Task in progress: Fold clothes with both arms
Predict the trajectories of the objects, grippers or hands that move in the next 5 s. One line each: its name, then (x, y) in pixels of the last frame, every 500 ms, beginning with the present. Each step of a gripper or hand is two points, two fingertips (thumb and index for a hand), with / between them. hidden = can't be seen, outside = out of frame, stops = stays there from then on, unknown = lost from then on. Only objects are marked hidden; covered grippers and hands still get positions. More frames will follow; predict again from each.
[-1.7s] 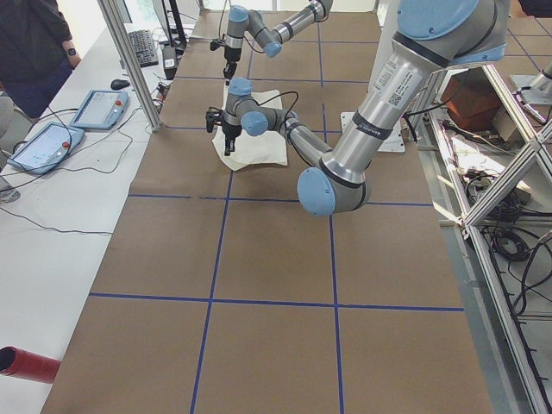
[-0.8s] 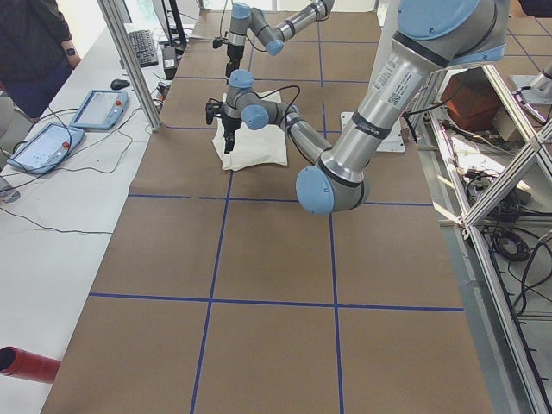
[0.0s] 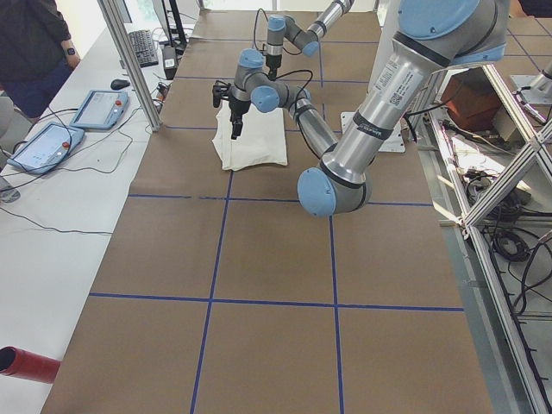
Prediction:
cream cloth garment: (253, 130) (261, 126) (269, 121) (279, 116) (298, 110) (306, 107) stops
hand on the right: (78, 59)/(75, 68) (76, 59)/(75, 68) (75, 58)/(74, 68) (74, 58)/(74, 67) outside outside outside outside outside (47, 35)/(52, 43) outside
robot's left gripper: (233, 139)/(232, 123) (233, 138)/(233, 122) (233, 138)/(232, 122) (234, 140)/(233, 124) (236, 139)/(234, 123) (252, 139)/(249, 123) (295, 140)/(288, 126) (315, 144)/(307, 132) (312, 147)/(305, 138) stops
robot's right gripper: (270, 92)/(272, 85) (273, 94)/(275, 90) (281, 91)/(281, 91) (319, 83)/(318, 83) (353, 84)/(353, 83) (345, 81)/(344, 77) (313, 69)/(314, 66) (304, 66)/(306, 64) stops

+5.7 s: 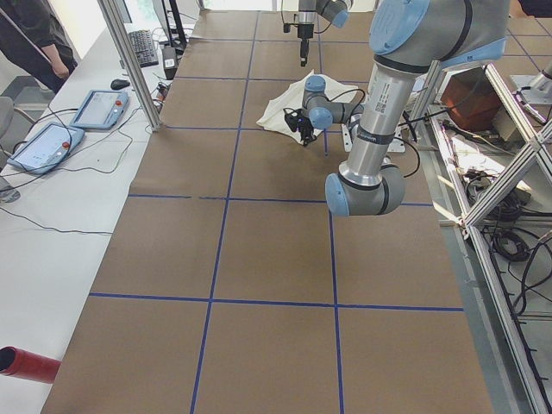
cream cloth garment: (306, 107) (302, 109) (290, 115) (277, 122) (263, 129) (260, 130) stops
green-handled reacher stick: (22, 33) (35, 27) (41, 27) (46, 28) (51, 29) (62, 35) (75, 41) (56, 30) (34, 22) (11, 29) (9, 32)
hand on the left: (66, 70)/(64, 77) (77, 47)/(75, 53) outside outside outside outside (99, 14)/(97, 22) (83, 12)/(82, 19) (70, 10)/(69, 17) outside outside
hand on the right: outside outside outside outside (93, 22)/(94, 29) outside outside outside outside (78, 13)/(81, 19) outside
robot's left gripper: (305, 147)/(302, 141) (300, 141)/(300, 141) (268, 147)/(267, 147) (234, 150)/(233, 149) (212, 144)/(211, 143) (206, 142)/(206, 141) (207, 143)/(205, 129) (220, 140)/(218, 123) (237, 138)/(235, 120) (243, 138)/(241, 121) (246, 139)/(244, 122)
robot's right gripper: (303, 67)/(305, 64) (303, 67)/(304, 64) (302, 67)/(304, 64) (298, 68)/(300, 65) (296, 69)/(298, 66) (294, 70)/(296, 66) (292, 73)/(295, 69) (290, 86)/(292, 79) (291, 109)/(291, 98) (296, 115)/(297, 103) (300, 115)/(300, 101)

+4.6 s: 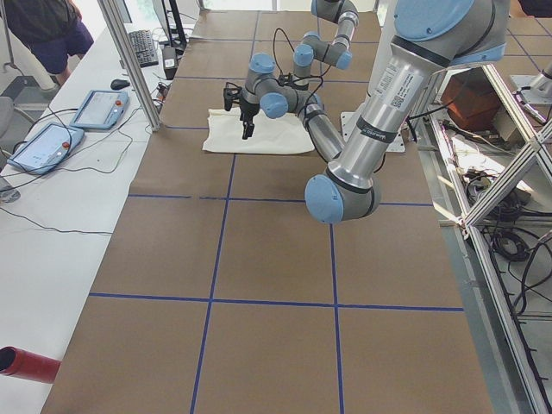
green-handled reacher stick: (7, 30) (10, 33) (12, 35) (13, 36) (12, 36) (10, 36) (11, 42) (12, 49) (13, 55) (15, 63) (16, 66)
hand on the right: (78, 13)/(81, 19) outside outside outside outside outside outside outside (72, 21)/(75, 28) (70, 22)/(73, 29) (69, 23)/(71, 31)
robot's left gripper: (244, 138)/(242, 121) (246, 139)/(244, 122) (250, 139)/(248, 122) (254, 138)/(252, 121) (264, 137)/(260, 120) (296, 142)/(287, 127) (319, 146)/(307, 133) (318, 151)/(306, 139) (315, 153)/(305, 142) (314, 153)/(306, 144) (313, 150)/(308, 146)
robot's right gripper: (297, 115)/(298, 103) (301, 114)/(300, 101) (299, 111)/(299, 98) (294, 105)/(294, 91) (292, 100)/(291, 87) (293, 96)/(292, 85) stops

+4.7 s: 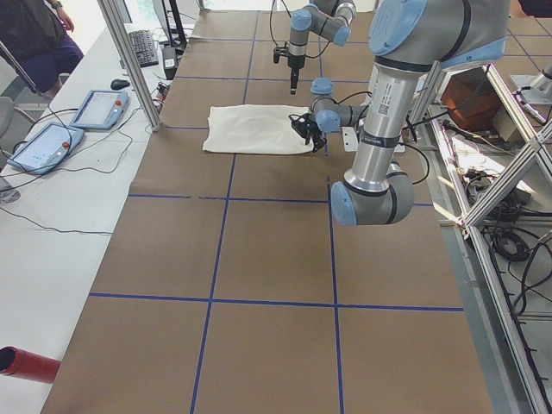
hand on the left: outside outside outside outside outside (5, 26)/(4, 33) (26, 28)/(24, 35) (46, 32)/(43, 40) (48, 36)/(44, 44) (39, 45)/(36, 52) (24, 55)/(22, 62)
robot's left gripper: (314, 152)/(307, 144) (311, 148)/(310, 147) (310, 146)/(310, 146) (311, 144)/(311, 144) stops
robot's right gripper: (293, 94)/(294, 84) (292, 94)/(293, 83) (294, 95)/(296, 84) (303, 105)/(308, 96) (303, 115)/(309, 105) (305, 119)/(311, 109) stops

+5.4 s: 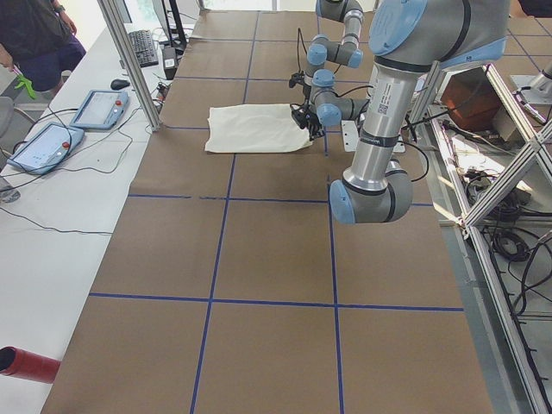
cream cloth garment: (259, 129) (265, 127) (271, 126) (277, 124) (274, 124) (269, 125) (265, 125) (260, 125) (254, 126) stops
robot's left gripper: (311, 140)/(311, 139) (311, 140)/(311, 140) (314, 135)/(313, 135) (328, 132)/(327, 132) (331, 126)/(331, 126) (304, 114)/(304, 113) (275, 115)/(274, 114) (257, 118)/(256, 117) (237, 126)/(237, 125) (221, 135)/(214, 120) (227, 142)/(223, 124)
robot's right gripper: (305, 117)/(308, 113) (305, 114)/(305, 114) (309, 109)/(309, 109) (324, 102)/(325, 102) (324, 100)/(324, 100) (300, 93)/(300, 92) (277, 92)/(277, 92) (255, 98)/(255, 98) (241, 104)/(244, 102) (229, 99)/(239, 92) (232, 97)/(242, 89)

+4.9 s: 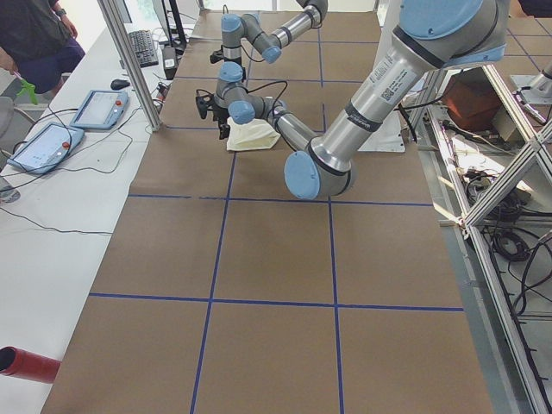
cream cloth garment: (253, 126) (253, 126) (253, 126) (253, 126) (253, 126) (255, 126) (258, 126) (262, 127) stops
green-handled reacher stick: (19, 79) (22, 79) (25, 79) (27, 80) (29, 82) (30, 83) (30, 84) (31, 84) (29, 85) (24, 85) (19, 85)
robot's left gripper: (223, 140)/(218, 122) (245, 143)/(241, 125) (265, 143)/(259, 125) (269, 141)/(263, 123) (272, 138)/(267, 119) (271, 137)/(266, 119) (277, 136)/(272, 118) (293, 136)/(288, 118) (305, 134)/(301, 116) (295, 137)/(292, 117) (251, 162)/(253, 140)
robot's right gripper: (231, 98)/(241, 90) (236, 87)/(243, 77) (234, 72)/(239, 62) (233, 68)/(237, 58) (233, 67)/(237, 57) (232, 66)/(236, 56) (232, 65)/(236, 56) (232, 65)/(236, 55) (231, 65)/(236, 55) (232, 63)/(236, 53) (235, 50)/(238, 41)

